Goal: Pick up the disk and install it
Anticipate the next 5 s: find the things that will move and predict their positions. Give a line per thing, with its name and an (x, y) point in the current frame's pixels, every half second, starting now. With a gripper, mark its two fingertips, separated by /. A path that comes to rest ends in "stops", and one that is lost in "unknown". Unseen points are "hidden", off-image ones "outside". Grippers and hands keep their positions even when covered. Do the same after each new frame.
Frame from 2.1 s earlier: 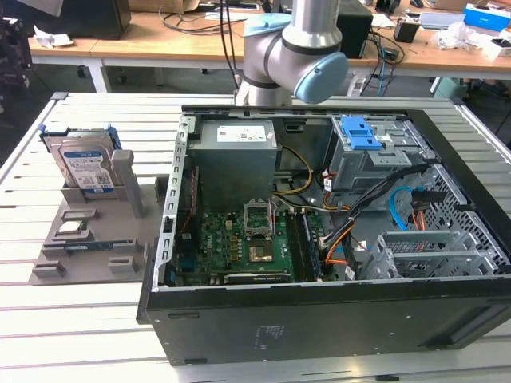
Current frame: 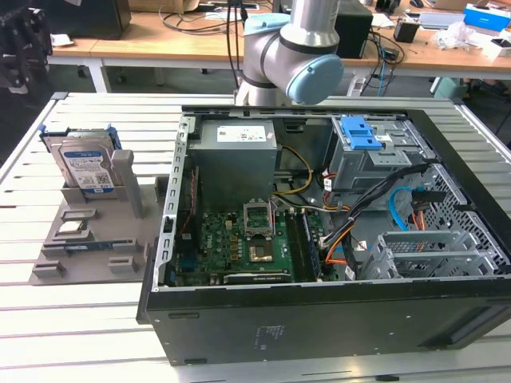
robot gripper: (21, 93)/(38, 76) (27, 99)/(43, 82) (34, 105)/(49, 87) (41, 111)/(55, 93) (47, 117)/(61, 99) (53, 126)/(65, 109) (60, 139)/(71, 120) (69, 153)/(79, 135) (70, 157)/(80, 141) (72, 161)/(79, 148) (72, 160)/(79, 148)

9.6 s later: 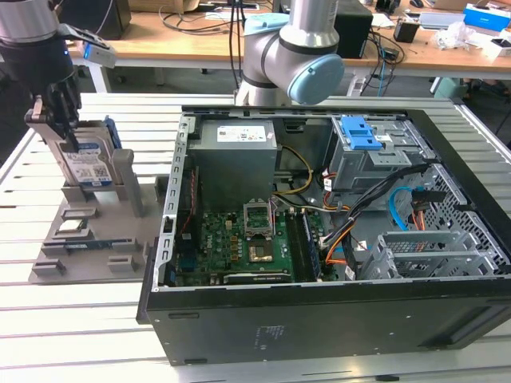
hard disk in blue caddy: (85, 156) (83, 151) (81, 146) (79, 142) (77, 137) (75, 132) (73, 127) (71, 122) (69, 118) (68, 114) (67, 110)
robot gripper: (69, 152)/(74, 142) (67, 147)/(73, 137) (65, 142)/(71, 132) (63, 137)/(69, 126) (61, 131)/(67, 121) (59, 126)/(65, 116) (57, 120)/(63, 110) (54, 115)/(61, 105) (53, 110)/(59, 101) (52, 106)/(58, 97) (50, 102)/(56, 92)

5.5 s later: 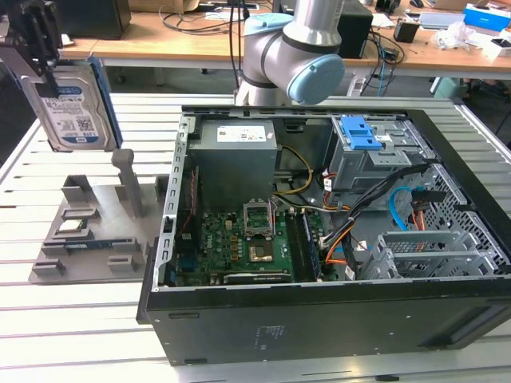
hard disk in blue caddy: (65, 105) (64, 100) (62, 95) (61, 91) (59, 85) (57, 79) (56, 73) (54, 65) (51, 56) (49, 47) (46, 39)
robot gripper: (48, 97)/(54, 88) (46, 91)/(53, 82) (44, 86)/(51, 77) (42, 81)/(50, 72) (40, 74)/(48, 65) (39, 68)/(46, 59) (37, 62)/(44, 53) (34, 53)/(41, 45) (31, 43)/(38, 35) (27, 34)/(35, 26) (24, 25)/(32, 17)

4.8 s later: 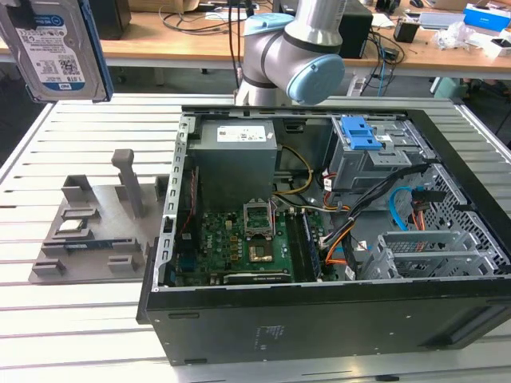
hard disk in blue caddy: (47, 42) (45, 34) (44, 29) (43, 27) (61, 27) (79, 28) (97, 28) (118, 28) (143, 28) (172, 29) (189, 29)
robot gripper: (26, 29)/(34, 21) (22, 20)/(31, 12) (20, 14)/(29, 7) (19, 11)/(28, 4) (39, 12)/(47, 5) (59, 12)/(66, 5) (78, 13)/(85, 6) (100, 13)/(106, 6) (127, 14)/(132, 7) (157, 14)/(161, 7) (175, 15)/(178, 8)

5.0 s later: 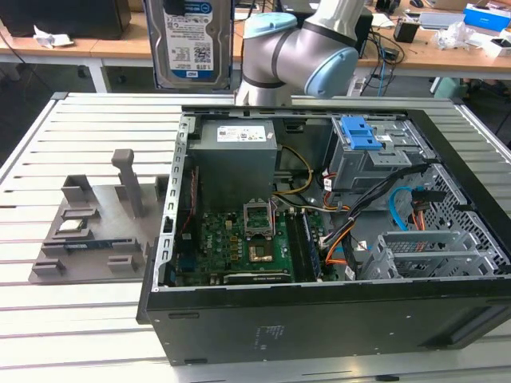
hard disk in blue caddy: (189, 29) (215, 29) (244, 30) (275, 30) (290, 31) (305, 31) (305, 32) (307, 35) (308, 37) (309, 40) (310, 42)
robot gripper: (175, 15)/(178, 8) (202, 15)/(204, 8) (232, 15)/(233, 8) (265, 16)/(265, 9) (281, 17)/(281, 10) (298, 18)/(297, 10) (298, 18)/(297, 11) (299, 21)/(299, 14) (300, 23)/(300, 16) (302, 26)/(301, 18) (303, 28)/(302, 20)

